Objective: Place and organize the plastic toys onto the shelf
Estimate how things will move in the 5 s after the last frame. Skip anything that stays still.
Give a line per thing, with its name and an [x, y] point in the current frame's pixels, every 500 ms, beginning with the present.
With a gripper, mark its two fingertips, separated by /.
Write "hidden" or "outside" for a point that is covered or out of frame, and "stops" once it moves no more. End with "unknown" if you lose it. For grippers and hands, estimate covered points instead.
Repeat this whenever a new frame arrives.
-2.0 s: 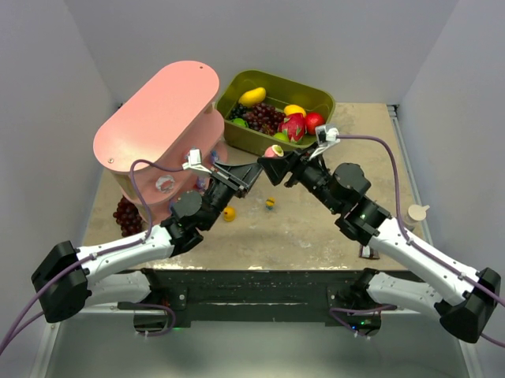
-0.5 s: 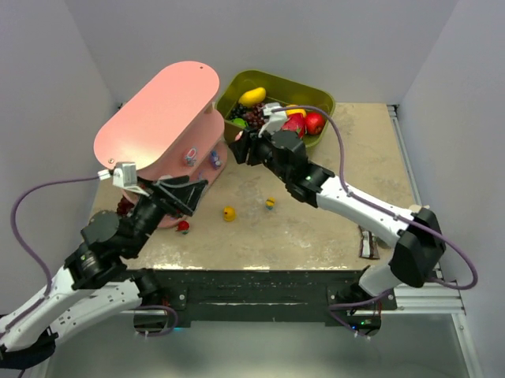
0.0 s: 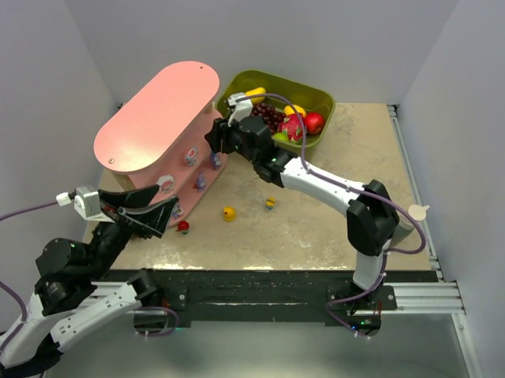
robot's left gripper: [158, 185]/[176, 195] [136, 188]/[153, 197] [124, 190]/[142, 195] [122, 190]/[140, 194] [120, 190]/[137, 194] [119, 191]/[137, 195] [120, 191]/[137, 195] [127, 192]/[147, 193] [124, 193]/[145, 193] [122, 193]/[142, 193] [120, 193]/[139, 193]
robot's right gripper: [207, 136]/[221, 131] [201, 137]/[214, 134] [200, 133]/[213, 130] [201, 133]/[215, 129] [197, 134]/[217, 128] [197, 133]/[220, 125] [221, 146]/[245, 137] [216, 215]/[238, 203] [221, 216]/[238, 211] [224, 210]/[234, 207] [219, 188]/[229, 181]

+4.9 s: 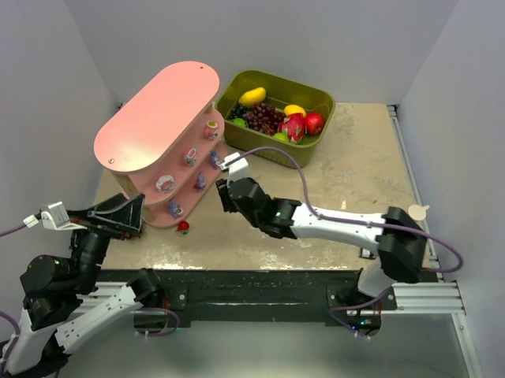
round yellow figurine: hidden [203, 164] [182, 149] [199, 172] [223, 216] hidden [229, 225] hidden hidden [230, 225] [232, 222]
robot's left gripper: [121, 193]/[141, 193] [108, 191]/[128, 189] [103, 187]/[127, 182] [110, 183]/[136, 179] [179, 177]/[205, 184] [172, 180]/[196, 188] [173, 180]/[198, 187] [158, 180]/[184, 183] [134, 182]/[160, 180] [121, 182]/[146, 178] [120, 182]/[146, 178]
robot's right gripper: [221, 192]/[231, 187] [201, 171]/[207, 156] [174, 158]/[173, 141] [191, 161]/[188, 145] [222, 223]/[220, 212] [227, 235]/[228, 226] [228, 241]/[232, 218] [213, 236]/[228, 218] [224, 241]/[224, 241] [230, 235]/[230, 235] [237, 228]/[237, 228]

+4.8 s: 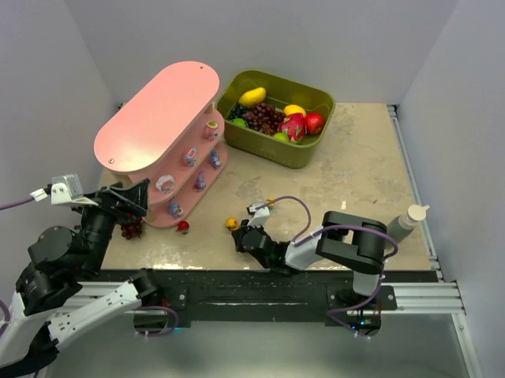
round yellow figurine: [231, 224] [232, 220] [233, 220] [233, 220] [232, 219] [233, 215] [227, 183] [207, 143] [186, 129] [181, 117] [177, 116]
robot's left gripper: [120, 182]/[146, 178] [120, 182]/[146, 178] [121, 182]/[147, 179] [121, 182]/[147, 179] [122, 182]/[147, 178] [122, 182]/[147, 179] [113, 187]/[138, 182] [110, 192]/[136, 186] [119, 198]/[145, 192] [112, 203]/[138, 195] [112, 203]/[138, 195]
robot's right gripper: [233, 231]/[233, 231] [239, 225]/[239, 225] [232, 235]/[251, 225] [221, 230]/[238, 217] [224, 225]/[236, 216] [229, 222]/[238, 216] [210, 174]/[222, 166] [198, 148]/[209, 137] [177, 133]/[187, 122] [172, 119]/[182, 108] [168, 122]/[178, 112]

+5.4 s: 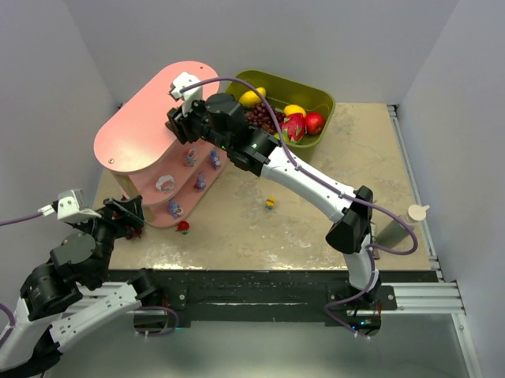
robot's left gripper: [112, 204]/[138, 195] [110, 204]/[137, 195] [109, 204]/[136, 195] [108, 204]/[135, 195] [104, 203]/[131, 193] [115, 203]/[141, 196] [137, 208]/[163, 204] stops
robot's right gripper: [168, 122]/[178, 112] [164, 120]/[175, 110] [162, 122]/[178, 106] [161, 125]/[181, 104] [176, 127]/[198, 103] [245, 175]/[263, 169] [264, 218]/[270, 218] [240, 211]/[257, 215] [261, 211]/[278, 218] [264, 200]/[280, 206] [265, 196]/[275, 200]

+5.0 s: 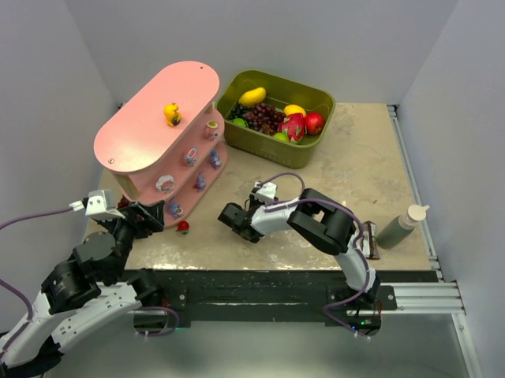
small yellow and blue figurine: hidden hidden hidden hidden [229, 70] [224, 73] [211, 79] [203, 83] hidden hidden hidden
robot's left gripper: [135, 205]/[161, 200] [134, 205]/[160, 201] [130, 205]/[156, 200] [134, 207]/[157, 203] [150, 211]/[172, 210] stops
robot's right gripper: [266, 196]/[275, 200] [271, 199]/[279, 201] [245, 160]/[254, 159] [232, 92]/[242, 88] [221, 72]/[228, 66] [211, 73]/[217, 67] [198, 86]/[204, 79] [194, 86]/[200, 80] [187, 88]/[194, 82] stops

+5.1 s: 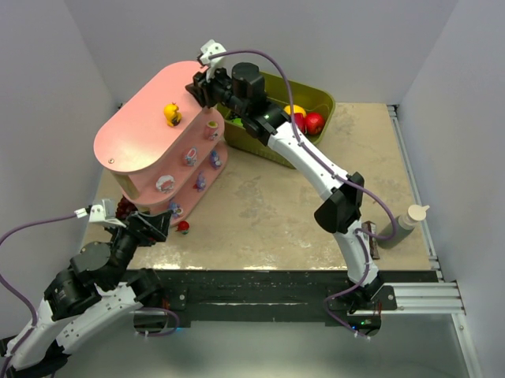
robot's right gripper: [187, 87]/[193, 80] [184, 90]/[195, 80] [183, 91]/[196, 78] [181, 88]/[198, 73] [191, 70]/[211, 54] [236, 142]/[249, 134] [192, 253]/[202, 243] [178, 249]/[199, 240] [167, 239]/[192, 234] [176, 235]/[200, 230] [174, 232]/[196, 228]

